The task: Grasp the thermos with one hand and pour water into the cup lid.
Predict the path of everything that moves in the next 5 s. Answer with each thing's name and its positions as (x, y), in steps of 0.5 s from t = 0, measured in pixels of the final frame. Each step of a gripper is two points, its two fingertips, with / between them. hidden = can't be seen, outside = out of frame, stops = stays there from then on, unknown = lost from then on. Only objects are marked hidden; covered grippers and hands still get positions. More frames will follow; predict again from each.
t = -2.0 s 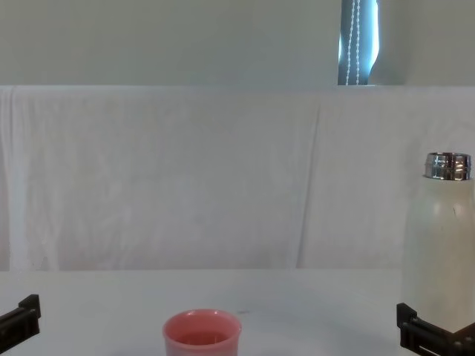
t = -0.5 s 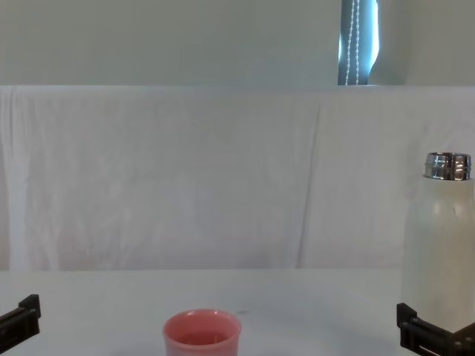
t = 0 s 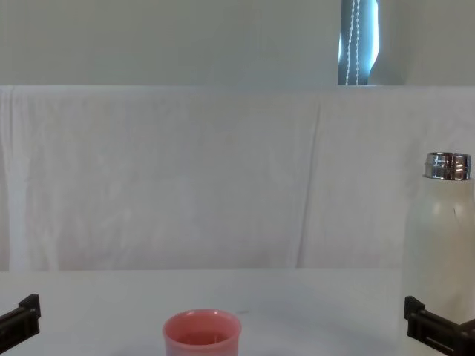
white thermos with steel neck: (441, 266) (441, 266) (441, 266) (440, 266) (438, 265) (440, 264) (443, 263) (442, 263) (442, 263) (443, 256) (444, 248)
robot's right gripper: (409, 290)/outside (413, 280)/outside (415, 271)/outside (414, 264)/outside (406, 261)/(474, 258) (409, 257)/outside (408, 257)/(474, 255) (405, 258)/(470, 256) (407, 258)/(469, 256) (407, 258)/(470, 256) (408, 241)/(471, 239)

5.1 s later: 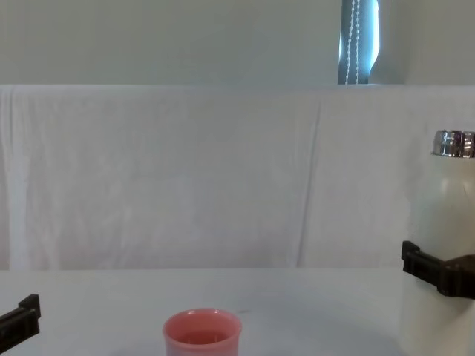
white thermos with steel neck: (444, 247) (435, 232) (426, 217) (417, 205) (410, 204) (402, 203) (393, 204) (375, 214) (349, 240) (330, 249) (314, 255)
robot's right gripper: (408, 238)/(470, 235) (405, 231)/(468, 221) (400, 217)/(463, 197) (372, 212)/(430, 177) (341, 222)/(394, 178) (333, 216)/(387, 171) (362, 223)/(414, 172) (342, 236)/(385, 176) (321, 264)/(353, 197) (303, 276)/(329, 207) (292, 288)/(311, 216)

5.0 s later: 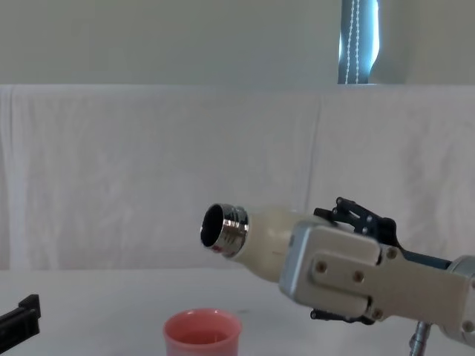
white thermos with steel neck: (314, 255) (312, 261) (310, 268) (310, 270) (314, 265) (317, 260) (317, 257) (317, 254) (318, 250) (320, 248) (321, 245)
robot's right gripper: (292, 288)/(311, 216) (292, 299)/(303, 226) (297, 303)/(304, 230) (302, 309)/(306, 237) (306, 303)/(308, 232) (307, 295)/(308, 224) (310, 291)/(308, 220) (310, 291)/(307, 220) (308, 288)/(305, 217) (312, 285)/(308, 214) (312, 284)/(309, 213)

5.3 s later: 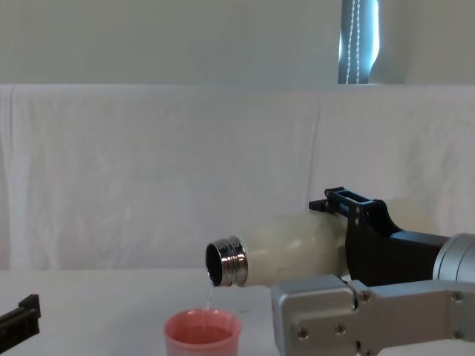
white thermos with steel neck: (322, 243) (322, 242) (323, 241) (323, 239) (321, 237) (319, 237) (317, 226) (321, 208) (338, 192) (363, 176) (388, 163)
robot's right gripper: (312, 283)/(308, 212) (311, 281)/(307, 210) (313, 281)/(309, 210) (313, 279)/(309, 208) (312, 277)/(308, 206) (305, 278)/(307, 207) (297, 264)/(312, 193) (298, 239)/(325, 171) (306, 220)/(343, 158) (330, 198)/(377, 145) (352, 178)/(410, 137)

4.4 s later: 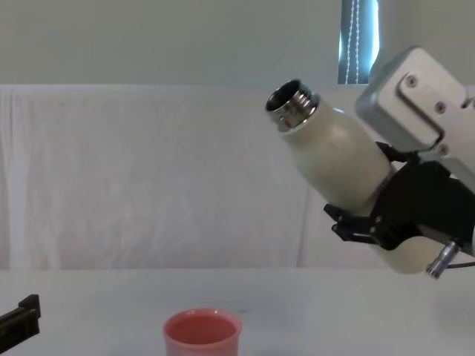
white thermos with steel neck: (358, 178) (383, 166) (406, 163) (429, 173) (446, 195) (455, 220) (448, 241) (439, 254) (435, 261) (437, 268) (432, 274)
robot's right gripper: (325, 202)/(370, 147) (348, 181)/(404, 138) (365, 170)/(427, 137) (391, 172)/(458, 154) (409, 186)/outside (419, 209)/outside (411, 229)/outside (397, 244)/(462, 237) (395, 248)/(461, 241) (396, 256)/(461, 249) (392, 264)/(456, 256)

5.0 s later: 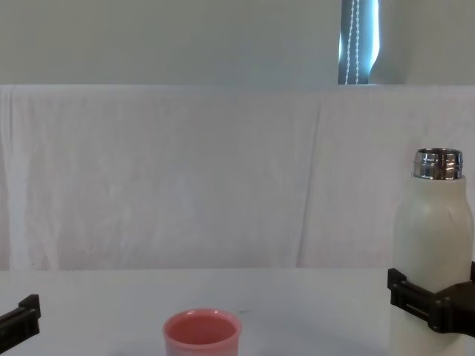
robot's right gripper: (392, 264)/(456, 256) (391, 264)/(454, 256) (390, 265)/(456, 256) (390, 266)/(456, 257) (396, 265)/(463, 258) (403, 265)/(471, 258) (417, 271)/outside (418, 292)/outside (397, 312)/(473, 299) (367, 330)/(441, 315) (360, 335)/(434, 319)

